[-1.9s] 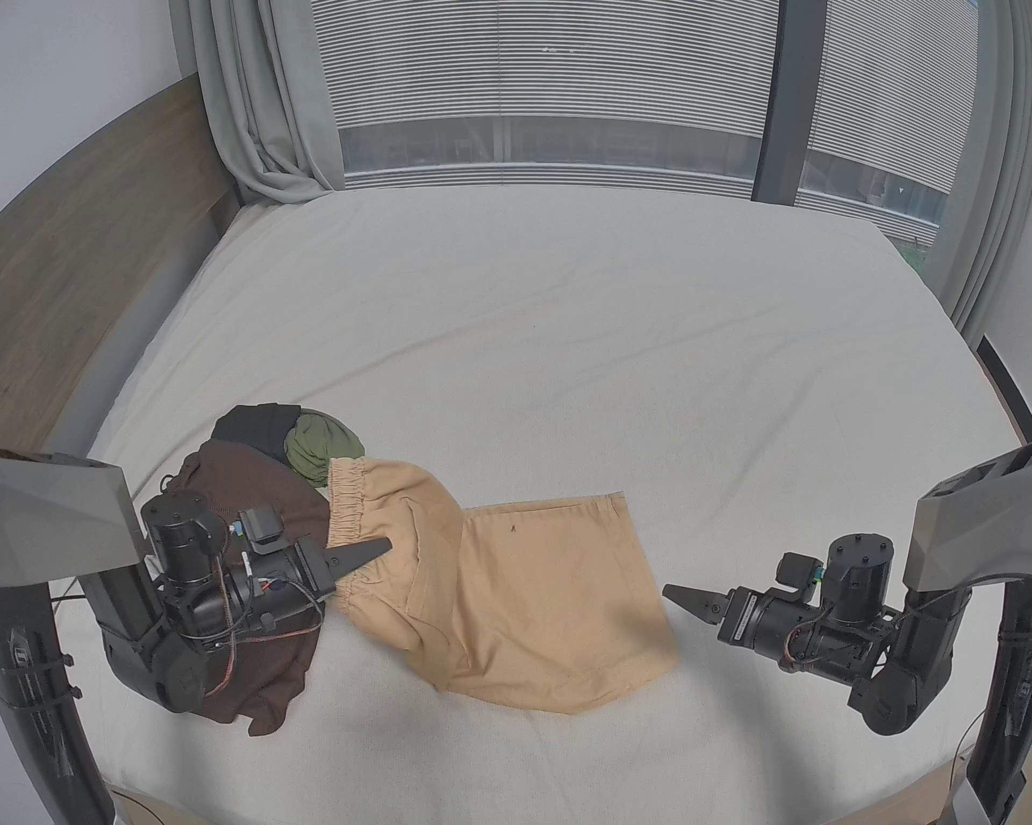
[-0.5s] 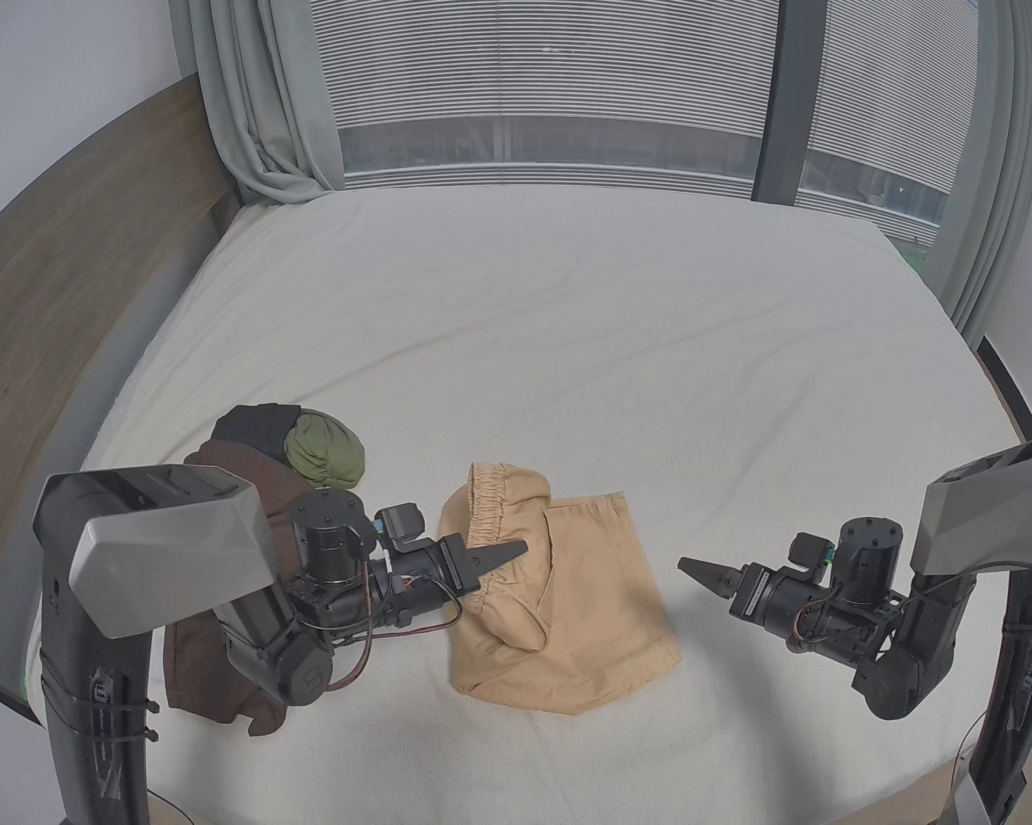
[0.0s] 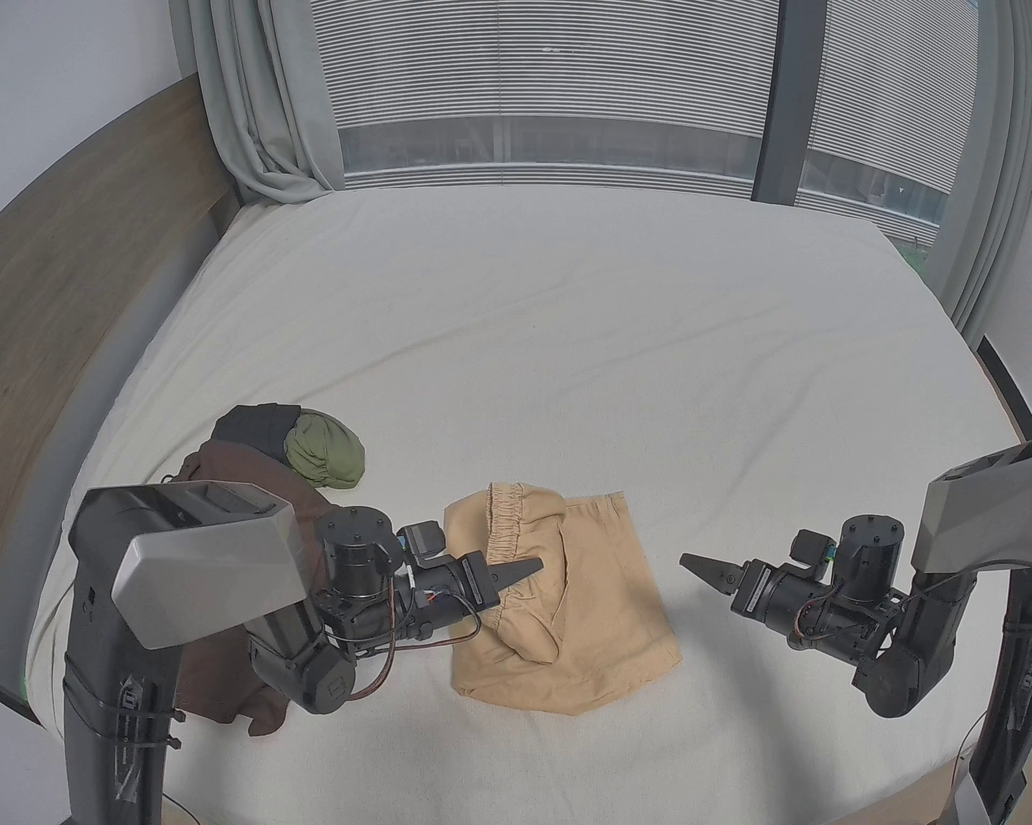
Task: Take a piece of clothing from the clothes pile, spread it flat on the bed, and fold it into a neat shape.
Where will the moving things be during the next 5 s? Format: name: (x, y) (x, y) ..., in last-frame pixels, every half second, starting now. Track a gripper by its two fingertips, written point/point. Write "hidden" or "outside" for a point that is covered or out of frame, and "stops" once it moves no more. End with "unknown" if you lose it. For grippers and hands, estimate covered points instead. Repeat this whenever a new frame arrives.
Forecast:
robot's left gripper: (533, 563)/(538, 561) (516, 574)/(559, 555) (510, 573)/(553, 554) (480, 547)/(524, 524) (381, 511)/(406, 484) (311, 516)/(329, 507) (302, 534)/(332, 552) (306, 548)/(337, 568) stops
robot's right gripper: (686, 555)/(730, 573) (686, 558)/(730, 576) (684, 560)/(729, 578) (682, 563)/(727, 580) (671, 573)/(717, 588) (660, 603)/(708, 615) (649, 632)/(698, 643) (633, 638)/(683, 649) (599, 634)/(647, 645) (596, 621)/(644, 637) (587, 623)/(635, 637)

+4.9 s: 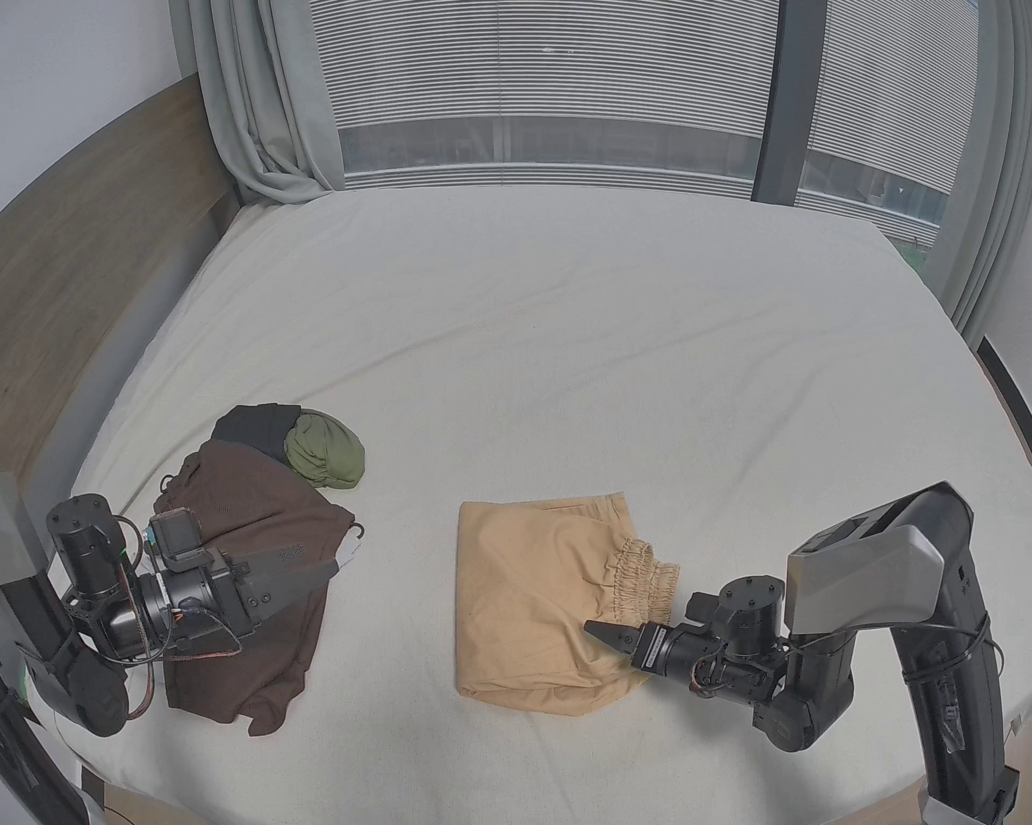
tan shorts: (560, 603) (558, 603) (556, 600) (557, 584) (556, 554) (553, 520) (550, 485) (545, 450) (542, 418) (546, 435) (553, 480)
robot's right gripper: (589, 620)/(637, 636) (601, 631)/(620, 637) (604, 632)/(615, 635) (600, 573)/(611, 578) (592, 525)/(602, 530) (587, 481)/(596, 487) (577, 426)/(588, 434) (574, 383)/(584, 392) (564, 357)/(574, 366) (561, 367)/(570, 376) (588, 452)/(597, 459)

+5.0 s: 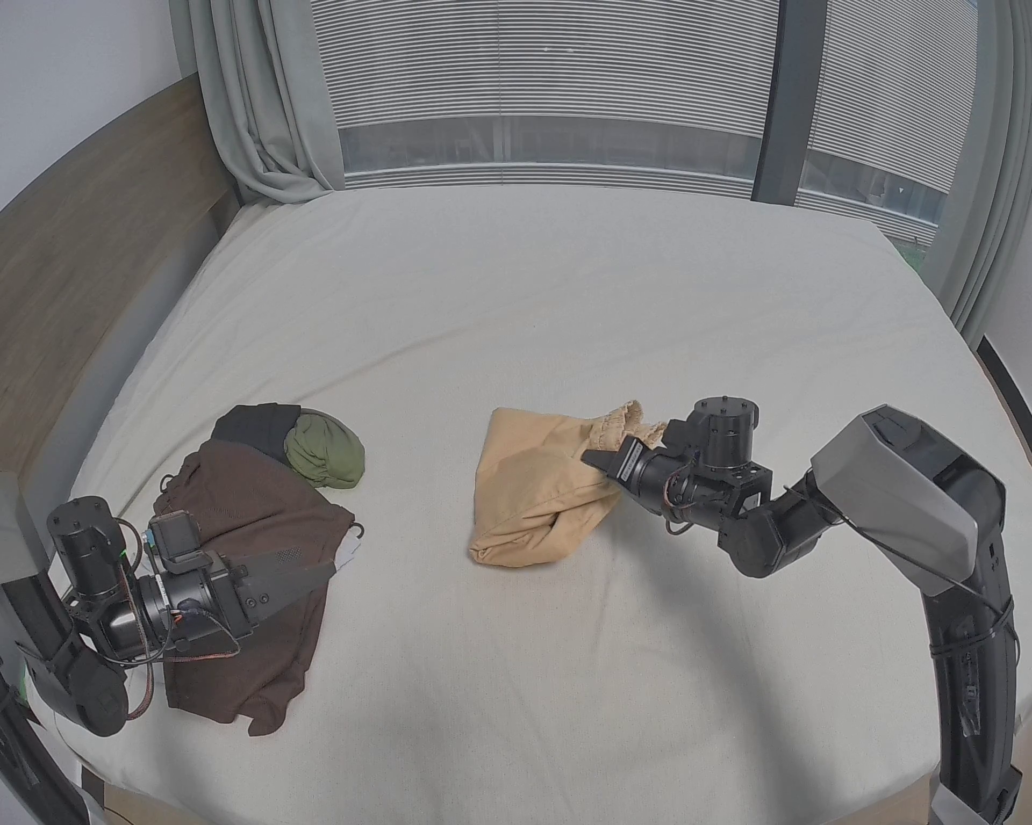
tan shorts: (553, 480) (558, 490) (560, 492) (564, 497) (568, 501) stops
robot's left gripper: (299, 549)/(329, 567) (300, 551)/(330, 569) (300, 549)/(330, 567) (299, 548)/(329, 566) (299, 545)/(328, 563) (296, 540)/(324, 556) (296, 534)/(321, 545) (302, 535)/(323, 548) (332, 553)/(350, 576) (346, 565)/(357, 614) (257, 535)/(268, 621)
robot's right gripper: (588, 452)/(597, 459) (600, 489)/(610, 496) (590, 477)/(628, 502) (638, 454)/(679, 484) (616, 418)/(660, 449) (566, 462)/(615, 488) (573, 497)/(621, 522) (580, 469)/(629, 495) (625, 447)/(679, 467) (738, 474)/(793, 483) (874, 503)/(924, 498)

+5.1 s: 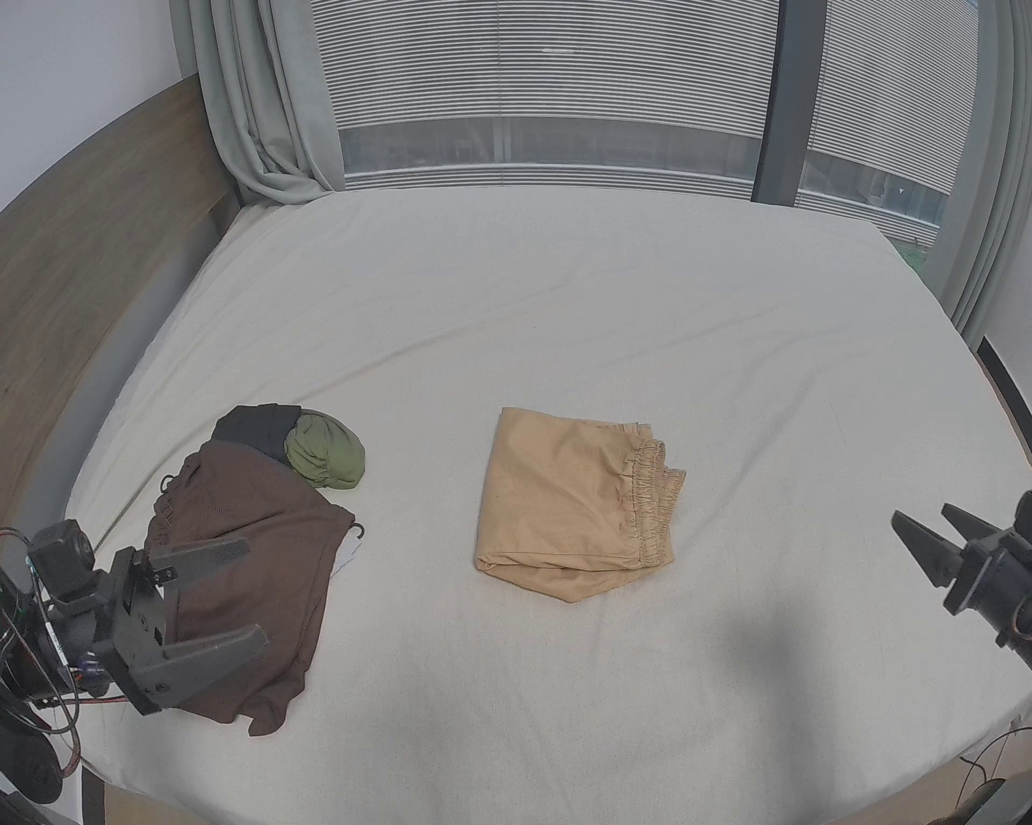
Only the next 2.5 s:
robot's left gripper: (244, 541)/(257, 631) (249, 642)/(247, 765) (160, 701)/outside (54, 673)/(127, 728) (91, 699)/(178, 785) (37, 677)/(111, 718)
robot's right gripper: (897, 510)/(945, 504) (979, 609)/(1018, 585) (990, 669)/outside (996, 665)/outside (987, 674)/outside (983, 678)/outside

